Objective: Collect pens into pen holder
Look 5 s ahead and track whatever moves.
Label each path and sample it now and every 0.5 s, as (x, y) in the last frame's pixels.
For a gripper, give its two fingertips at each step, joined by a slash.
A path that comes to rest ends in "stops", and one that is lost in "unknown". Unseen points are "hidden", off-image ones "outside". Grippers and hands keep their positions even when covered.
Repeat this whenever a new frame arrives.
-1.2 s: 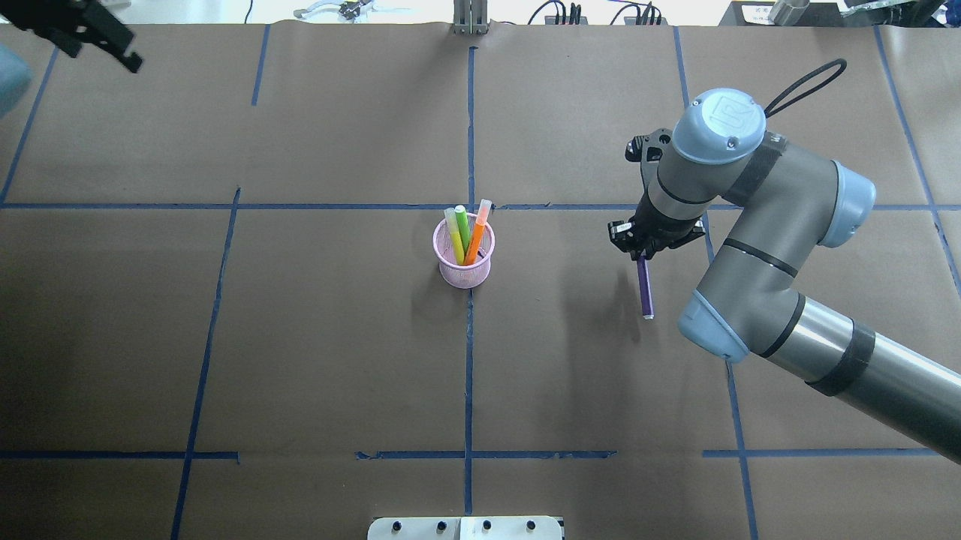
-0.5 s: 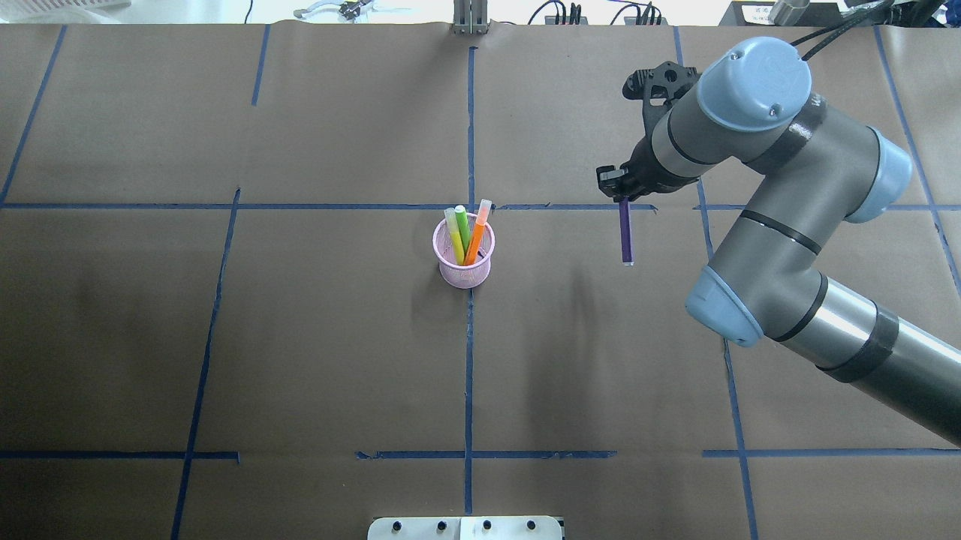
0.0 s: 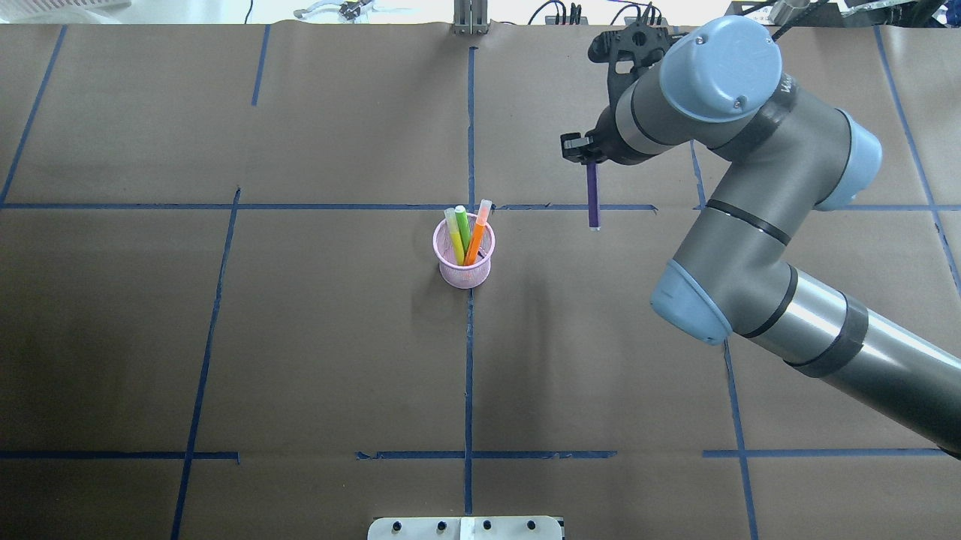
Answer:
purple pen: (593, 193) (548, 178) (500, 171) (460, 186) (459, 195) (464, 214) (470, 234) (473, 241) stops
robot's right gripper: (581, 157)/(593, 156) (540, 127)/(552, 126) (489, 133)/(502, 132) (450, 151)/(462, 150) (452, 159)/(464, 158) (457, 173)/(469, 172) (459, 192)/(472, 190) (437, 188)/(490, 182) (479, 152)/(543, 150) (608, 136)/(669, 133) (780, 147)/(836, 131)

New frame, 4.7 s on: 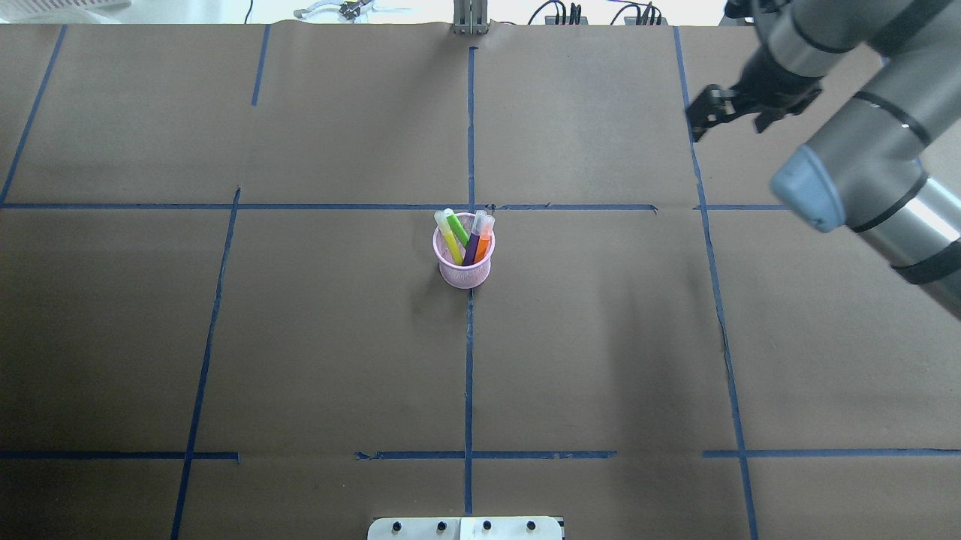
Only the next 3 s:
robot's right gripper: (691, 138)/(750, 129) (856, 160)/(909, 141) outside outside outside outside outside

